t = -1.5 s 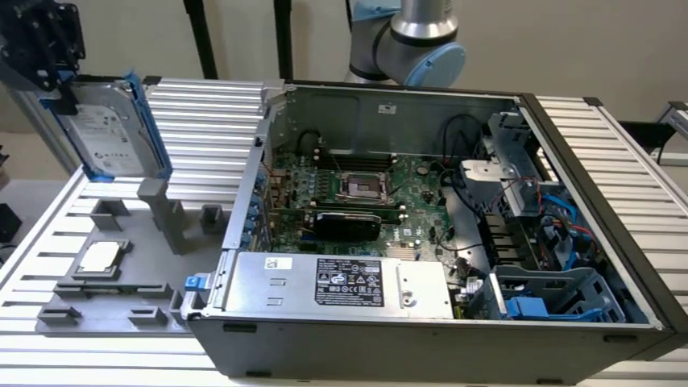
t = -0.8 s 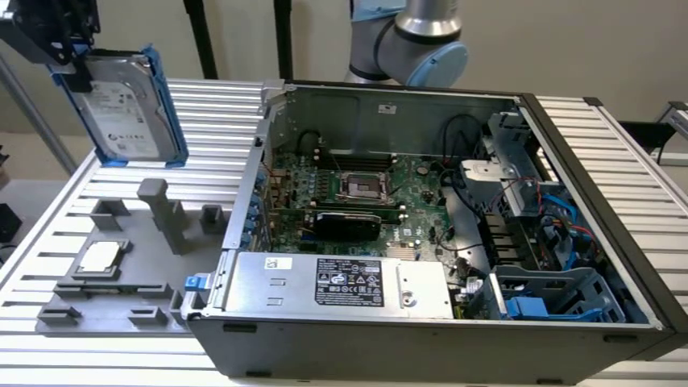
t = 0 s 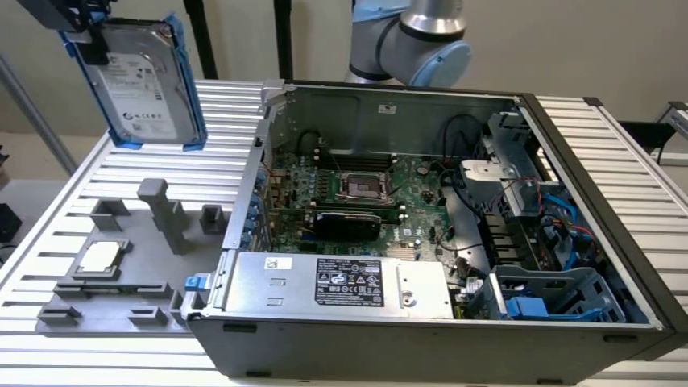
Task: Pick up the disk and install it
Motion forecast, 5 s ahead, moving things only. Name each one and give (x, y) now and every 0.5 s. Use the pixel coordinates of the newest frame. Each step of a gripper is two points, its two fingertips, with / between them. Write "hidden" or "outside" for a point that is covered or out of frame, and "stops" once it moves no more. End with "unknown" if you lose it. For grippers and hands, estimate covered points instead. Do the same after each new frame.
hard drive in blue caddy: (136, 85) (154, 82) (171, 80) (189, 78) (210, 83) (230, 88) (251, 93) (271, 98) (293, 102) (317, 106) (343, 109)
black two-finger gripper: (95, 65)/(100, 59) (112, 62)/(117, 56) (130, 59)/(135, 54) (148, 58)/(153, 53) (170, 63)/(174, 57) (191, 69)/(195, 62) (213, 74)/(216, 67) (234, 80)/(237, 72) (259, 84)/(260, 77) (285, 89)/(285, 81) (311, 93)/(311, 85)

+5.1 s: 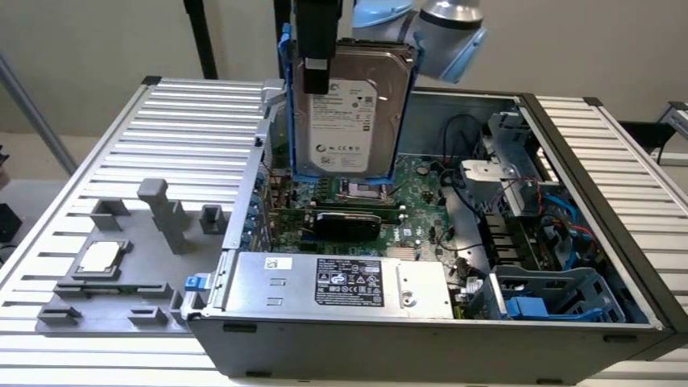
hard drive in blue caddy: (348, 110) (375, 114) (401, 119) (429, 125) (455, 131) (479, 138) (499, 147) (518, 158) (539, 172) (564, 186) (583, 194)
black two-finger gripper: (316, 94)/(316, 86) (343, 98)/(342, 91) (370, 103)/(369, 96) (397, 109)/(396, 101) (424, 115)/(422, 108) (450, 123)/(447, 115) (470, 135)/(466, 127) (490, 148)/(485, 139) (511, 162)/(506, 152) (537, 175)/(531, 166) (563, 183)/(556, 173)

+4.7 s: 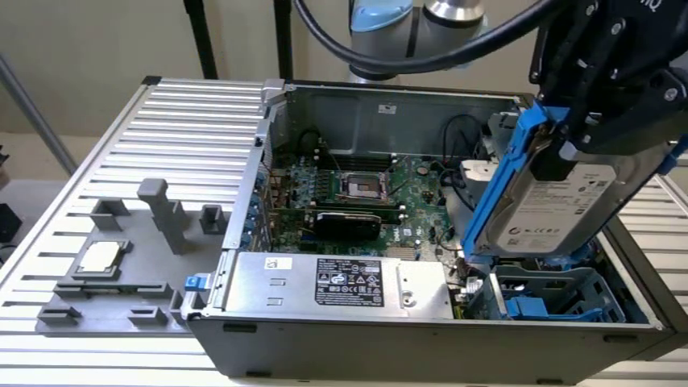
hard drive in blue caddy: (574, 191) (589, 195) (604, 199) (620, 203) (626, 204) (626, 204) (626, 204) (621, 208) (616, 212) (607, 219) (597, 227)
black two-finger gripper: (547, 181)/(541, 171) (573, 184)/(566, 175) (598, 188)/(591, 179) (624, 192)/(616, 182) (634, 193)/(626, 184) (634, 193)/(626, 184) (634, 193)/(626, 184) (628, 198)/(620, 189) (623, 203)/(615, 194) (613, 211)/(606, 201) (602, 219)/(595, 210)

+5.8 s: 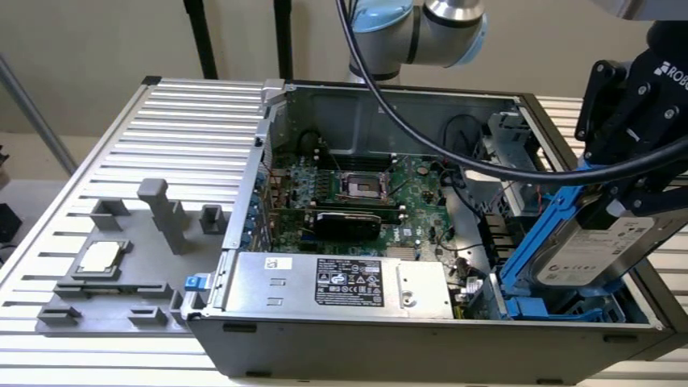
hard drive in blue caddy: (588, 235) (584, 239) (582, 242) (579, 246) (576, 249) (572, 253) (569, 257) (566, 261) (563, 265) (539, 303) (532, 315)
black two-finger gripper: (592, 229)/(585, 219) (589, 233)/(581, 223) (586, 236)/(579, 226) (583, 239)/(576, 230) (580, 243)/(573, 233) (576, 246)/(569, 236) (571, 250)/(565, 240) (567, 253)/(561, 244) (562, 257)/(557, 248) (561, 262)/(543, 237) (571, 265)/(542, 234)

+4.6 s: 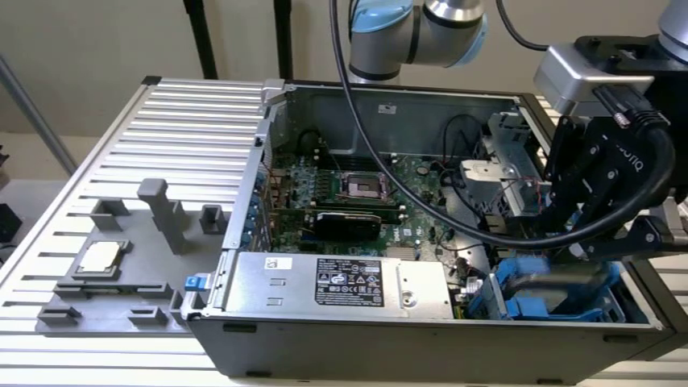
black two-finger gripper: (561, 263)/(540, 234) (573, 265)/(542, 234) (590, 260)/(558, 232) (608, 252)/(583, 227) (608, 252)/(583, 227) (608, 252)/(583, 227) (608, 252)/(583, 227) (613, 253)/(588, 228) (624, 258)/(600, 232) (618, 261)/(591, 232) (607, 263)/(578, 231)

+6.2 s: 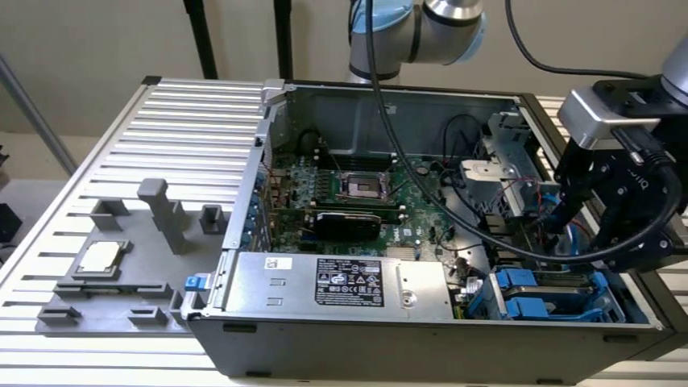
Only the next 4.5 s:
black two-finger gripper: (581, 269)/(546, 229) (584, 276)/(546, 235) (588, 284)/(554, 240) (595, 292)/(566, 245) (595, 292)/(571, 248) (596, 291)/(576, 250) (597, 290)/(581, 253) (594, 283)/(581, 253) stops

